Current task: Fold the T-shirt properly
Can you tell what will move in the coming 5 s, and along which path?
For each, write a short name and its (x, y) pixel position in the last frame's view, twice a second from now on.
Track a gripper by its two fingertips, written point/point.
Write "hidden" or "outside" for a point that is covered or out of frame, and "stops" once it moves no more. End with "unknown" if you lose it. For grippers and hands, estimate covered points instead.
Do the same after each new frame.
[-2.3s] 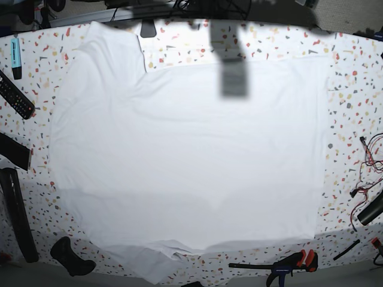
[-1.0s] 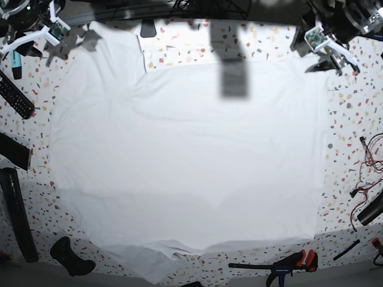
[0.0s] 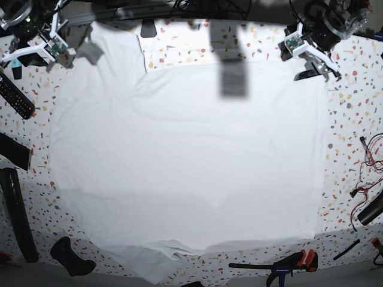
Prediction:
white T-shirt: (183, 153) (183, 153) (183, 152) (183, 152) (183, 152) (183, 152) (183, 152) (184, 153) (184, 159) (185, 168) (186, 174)
robot's left gripper: (295, 69)/(286, 51) (304, 62)/(299, 52) (302, 56)/(302, 55) (302, 56)/(302, 55) (302, 56)/(301, 55) (302, 56)/(301, 55) (302, 56)/(301, 55) (298, 57)/(298, 56) (305, 79)/(305, 78) (305, 99)/(304, 99) (297, 140)/(297, 140)
robot's right gripper: (72, 50)/(59, 66) (74, 49)/(61, 65) (99, 15)/(89, 37) (108, 14)/(103, 35) (100, 15)/(99, 29) (100, 15)/(98, 29) (98, 21)/(97, 22) (103, 44)/(102, 45) (105, 92)/(104, 93) (103, 116)/(103, 117) (122, 159)/(121, 160)

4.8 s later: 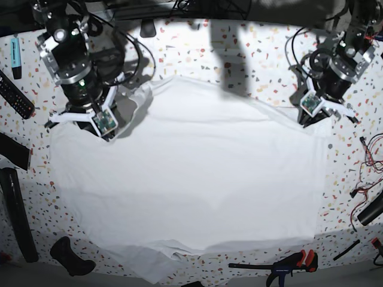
white T-shirt: (186, 173) (186, 176) (186, 179) (186, 184) (186, 188) (187, 192) (187, 193) (188, 194) (189, 194) stops
robot's left gripper: (300, 124)/(300, 124) (297, 147)/(297, 147) (300, 143)/(300, 143) (295, 149)/(295, 149) (302, 172)/(301, 171) (304, 171)/(303, 170) (305, 170)/(304, 169) (305, 169)/(304, 169) (305, 169)/(304, 169) (314, 169)/(313, 169) (313, 170)/(313, 170)
robot's right gripper: (117, 143)/(116, 144) (125, 165)/(123, 166) (117, 157)/(116, 158) (105, 172)/(104, 172) (99, 211)/(98, 212) (117, 207)/(116, 208) (124, 233)/(123, 233) (150, 226)/(149, 226) (154, 237)/(153, 237) (125, 239)/(124, 239) (121, 238)/(120, 238)

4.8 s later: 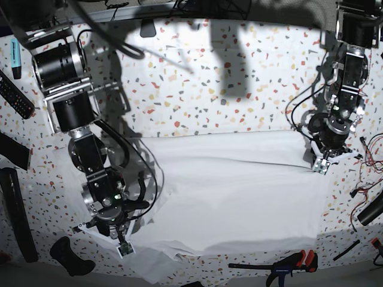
white T-shirt: (190, 196) (190, 196) (190, 196) (190, 196) (190, 196) (190, 196) (190, 196) (190, 196) (190, 196) (190, 194) (190, 185)
robot's left gripper: (314, 170)/(313, 170) (314, 171)/(313, 170) (314, 170)/(313, 170) (314, 171)/(313, 170) (328, 177)/(317, 173) (330, 175)/(319, 172) (310, 182)/(297, 179) (312, 166)/(301, 163) (304, 159)/(293, 156) (300, 145)/(290, 141) (310, 131)/(300, 127)
robot's right gripper: (119, 238)/(118, 239) (122, 241)/(121, 241) (132, 240)/(117, 246) (134, 248)/(118, 253) (139, 215)/(124, 220) (144, 188)/(129, 194) (128, 197)/(113, 200) (133, 178)/(119, 182) (133, 169)/(119, 172) (134, 164)/(120, 167) (139, 146)/(124, 151)

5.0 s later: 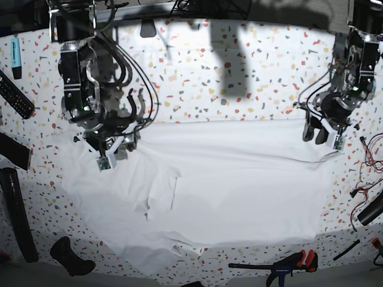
white T-shirt: (190, 185) (190, 163) (196, 150) (196, 150) (188, 141) (184, 122) (185, 109) stops
robot's left gripper: (310, 131)/(300, 127) (309, 102)/(299, 96) (313, 84)/(302, 78) (316, 92)/(306, 86) (316, 89)/(305, 83) (314, 71)/(303, 65) (327, 60)/(316, 54) (327, 74)/(315, 68) (337, 104)/(326, 99) (346, 164)/(335, 159) (357, 200)/(343, 200)
robot's right gripper: (139, 146)/(124, 151) (145, 108)/(130, 115) (140, 85)/(125, 93) (111, 133)/(96, 137) (103, 89)/(89, 96) (109, 48)/(94, 58) (109, 47)/(94, 56) (108, 63)/(93, 73) (106, 86)/(90, 95) (102, 107)/(85, 116) (109, 107)/(93, 117)

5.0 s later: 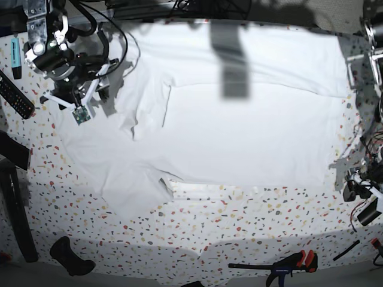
robot's left gripper: (357, 200)/(343, 200) (335, 181)/(324, 186) (315, 180)/(302, 183) (304, 180)/(302, 180) (301, 180)/(300, 180) (301, 179)/(300, 180) (301, 179)/(300, 180) (301, 179)/(300, 179) (301, 179)/(300, 179) (300, 179)/(300, 179) (301, 183)/(300, 183)
robot's right gripper: (109, 107)/(93, 117) (112, 105)/(96, 114) (112, 105)/(96, 114) (112, 110)/(95, 119) (84, 172)/(69, 176) (91, 181)/(79, 183) (113, 181)/(101, 184) (102, 193)/(87, 195) (101, 179)/(84, 182) (104, 177)/(97, 179) (100, 192)/(99, 192)

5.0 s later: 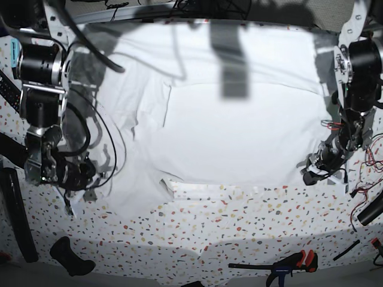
white T-shirt: (186, 108) (187, 116) (189, 124) (188, 116) (188, 108) (187, 99) (187, 97) (186, 93) (184, 90) stops
robot's left gripper: (301, 183)/(300, 183) (302, 194)/(301, 194) (311, 196)/(310, 196) (315, 179)/(314, 179) (309, 139)/(308, 139) (309, 129)/(308, 129) (308, 124)/(307, 123) (309, 116)/(308, 115) (310, 115)/(309, 114) (316, 116)/(303, 105) (315, 122)/(302, 112)
robot's right gripper: (100, 192)/(99, 192) (95, 216)/(95, 216) (98, 214)/(97, 214) (92, 184)/(91, 184) (74, 153)/(74, 153) (65, 148)/(64, 148) (62, 154)/(61, 155) (58, 137)/(57, 137) (58, 125)/(56, 127) (67, 136)/(50, 145) (55, 183)/(40, 183)

